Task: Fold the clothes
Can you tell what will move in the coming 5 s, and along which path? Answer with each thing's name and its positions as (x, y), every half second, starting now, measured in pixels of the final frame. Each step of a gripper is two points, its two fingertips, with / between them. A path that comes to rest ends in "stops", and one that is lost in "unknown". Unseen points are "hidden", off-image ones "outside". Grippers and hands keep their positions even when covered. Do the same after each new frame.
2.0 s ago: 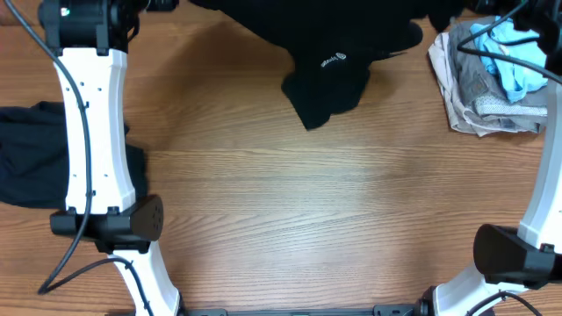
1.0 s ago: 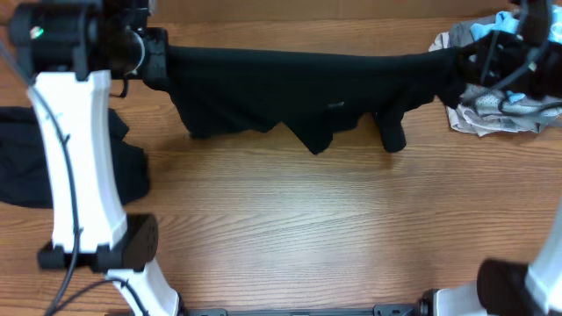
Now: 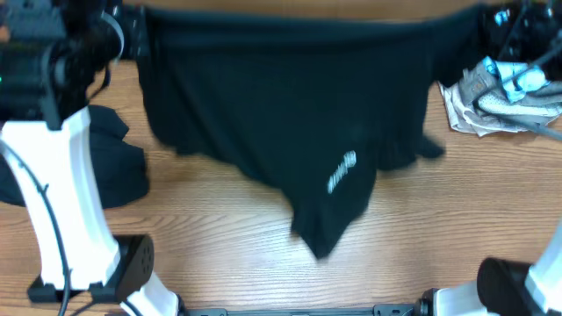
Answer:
black t-shirt: (299, 104) (300, 98) (302, 93) (303, 95) (306, 100) (302, 116) (295, 139) (296, 144) stops
robot's left gripper: (140, 13)/(140, 13) outside (171, 53)/(172, 53) (184, 80)/(184, 80) (187, 84)/(187, 84) (182, 152)/(182, 152) (190, 211)/(191, 211) (184, 200)/(186, 200) (164, 206)/(184, 201) (166, 192)/(185, 187) (166, 188)/(185, 183)
robot's right gripper: (482, 7)/(482, 7) outside (417, 30)/(417, 30) (411, 66)/(412, 66) (425, 70)/(425, 70) (418, 153)/(418, 153) (399, 211)/(399, 211) (389, 219)/(396, 222) (382, 181)/(402, 189) (387, 136)/(399, 142) (384, 136)/(395, 142)

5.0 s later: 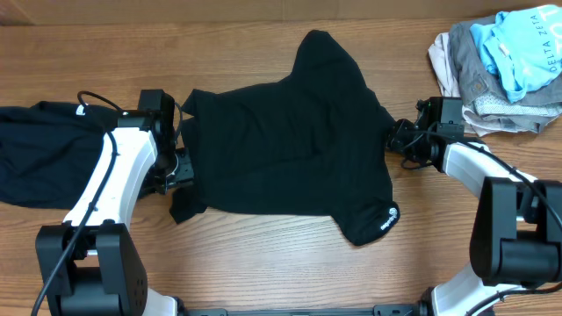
robot's left gripper: (166, 188)/(185, 183) (166, 189)/(185, 183) (166, 189)/(185, 183) (166, 188)/(185, 183) (166, 188)/(183, 183) (164, 188)/(184, 183) (158, 172)/(179, 167) (146, 188)/(170, 178) (161, 208)/(188, 190) (174, 205)/(202, 186) (165, 198)/(182, 177)
robot's right gripper: (384, 136)/(395, 142) (388, 130)/(397, 135) (389, 135)/(390, 136) (396, 125)/(396, 125) (427, 109)/(427, 109) (431, 97)/(449, 99) (418, 81)/(451, 92) (431, 108)/(468, 120) (395, 156)/(425, 168) stops

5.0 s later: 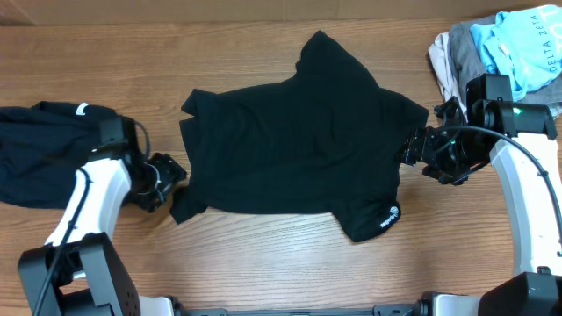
robot's left gripper: (165, 198)/(182, 177) (162, 185)/(175, 165) (174, 187)/(192, 176) (180, 182)/(192, 179) (170, 182)/(184, 180) (175, 182)/(190, 183) (181, 190)/(194, 192) (190, 188)/(201, 189) (178, 191)/(195, 191) (173, 199)/(188, 196) (186, 195)/(187, 195)

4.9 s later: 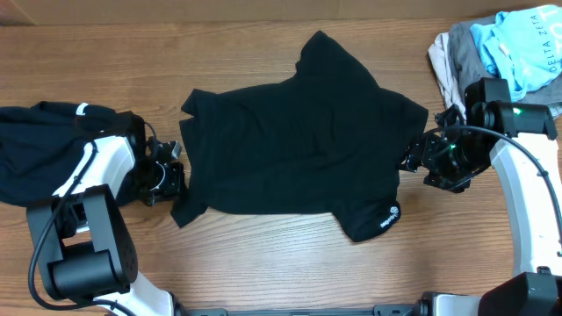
robot's left gripper: (182, 197)/(187, 196) (182, 195)/(196, 193) (183, 199)/(189, 198) (183, 197)/(184, 197) (172, 171)/(172, 171) (172, 171)/(172, 171) (173, 176)/(173, 176) (168, 183)/(169, 183) (168, 183)/(168, 183) (174, 173)/(174, 173) (186, 160)/(187, 160)
robot's right gripper: (396, 168)/(424, 181) (396, 169)/(424, 182) (396, 169)/(424, 182) (401, 170)/(426, 182) (391, 195)/(415, 207) (372, 211)/(393, 220) (384, 222)/(385, 222) (421, 203)/(421, 203) (429, 196)/(430, 196) (418, 161)/(418, 161) (413, 133)/(413, 133)

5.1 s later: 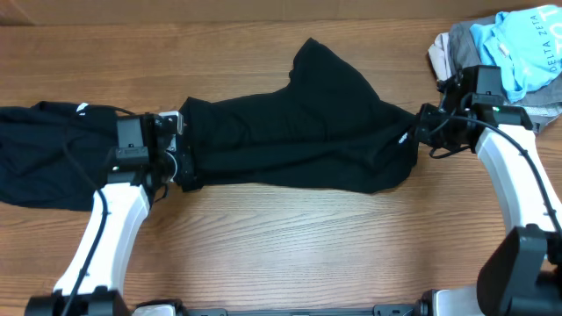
robot's left gripper: (188, 157)/(188, 157) (187, 154)/(197, 152) (172, 161)/(210, 155) (148, 86)/(193, 85) (167, 92)/(205, 91) (181, 102)/(206, 101) (198, 104)/(198, 104) (191, 100)/(191, 100) (195, 111)/(195, 111) (215, 114)/(215, 114) (222, 116)/(222, 116)
robot's right gripper: (410, 131)/(410, 131) (404, 131)/(404, 131) (388, 134)/(416, 145) (401, 105)/(434, 113) (400, 108)/(434, 116) (400, 108)/(433, 115) (400, 106)/(431, 113) (383, 93)/(413, 96) (357, 68)/(384, 68) (322, 58)/(348, 55) (319, 80)/(344, 78)

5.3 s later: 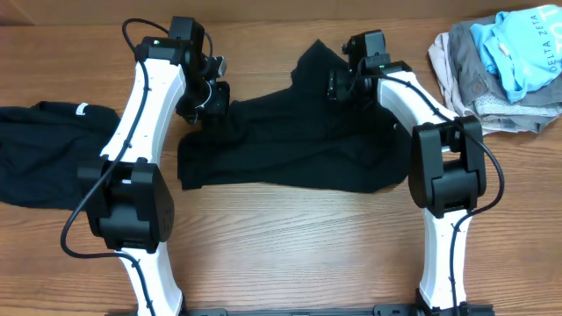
black t-shirt: (307, 136) (313, 142) (320, 145) (320, 145) (320, 145) (319, 145) (315, 133) (312, 125) (311, 134) (319, 146) (325, 154)
robot's left gripper: (221, 116)/(221, 116) (221, 117)/(221, 117) (219, 117)/(219, 117) (218, 116)/(218, 116) (218, 115)/(218, 115) (217, 109)/(218, 109) (191, 77)/(192, 77) (169, 86)/(169, 86) (174, 94)/(174, 94) (186, 109)/(187, 109) (182, 134)/(206, 133)
robot's right gripper: (330, 91)/(356, 90) (344, 122)/(374, 123) (345, 101)/(374, 101) (343, 76)/(374, 69) (342, 83)/(369, 76) (355, 78)/(356, 77) (378, 45)/(378, 45) (411, 48)/(411, 48) (410, 84)/(411, 84) (416, 132)/(417, 132) (403, 171)/(406, 171)

